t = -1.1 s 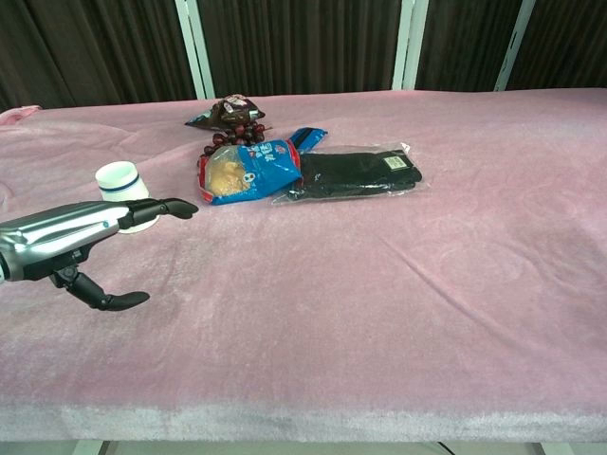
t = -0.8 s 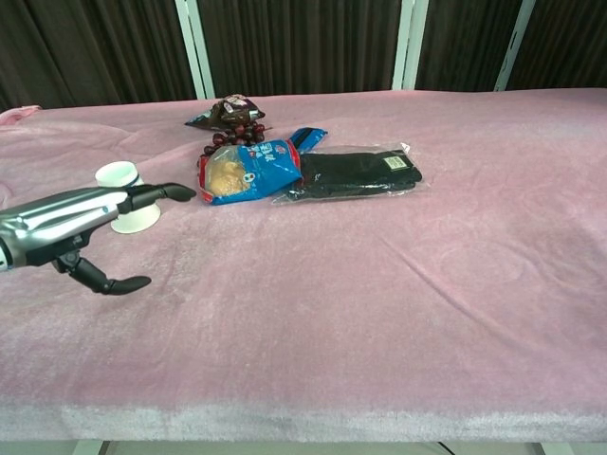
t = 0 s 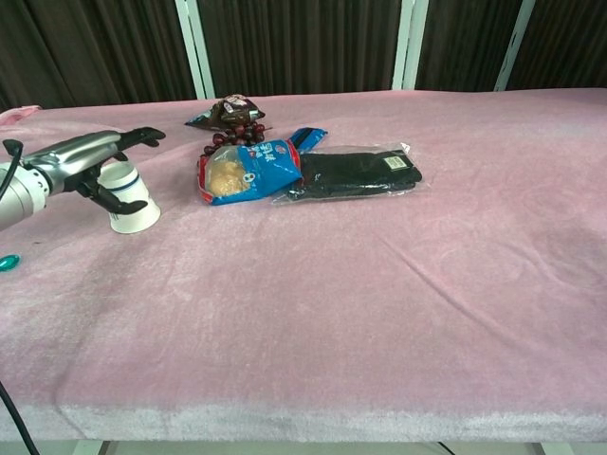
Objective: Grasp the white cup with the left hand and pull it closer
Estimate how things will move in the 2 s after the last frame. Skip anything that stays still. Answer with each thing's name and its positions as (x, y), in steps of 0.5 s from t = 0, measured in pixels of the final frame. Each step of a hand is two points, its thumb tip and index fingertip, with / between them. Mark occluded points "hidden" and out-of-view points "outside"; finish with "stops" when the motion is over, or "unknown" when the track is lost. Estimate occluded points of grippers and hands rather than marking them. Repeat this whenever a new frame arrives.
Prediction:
white paper cup with blue stripe: (128, 197) (129, 201) (75, 200) (16, 233) (9, 240)
silver and black robot hand: (147, 203)/(165, 136) (142, 205)/(151, 183) (88, 206)/(98, 182) (28, 240)/(41, 205) (25, 252)/(46, 174)

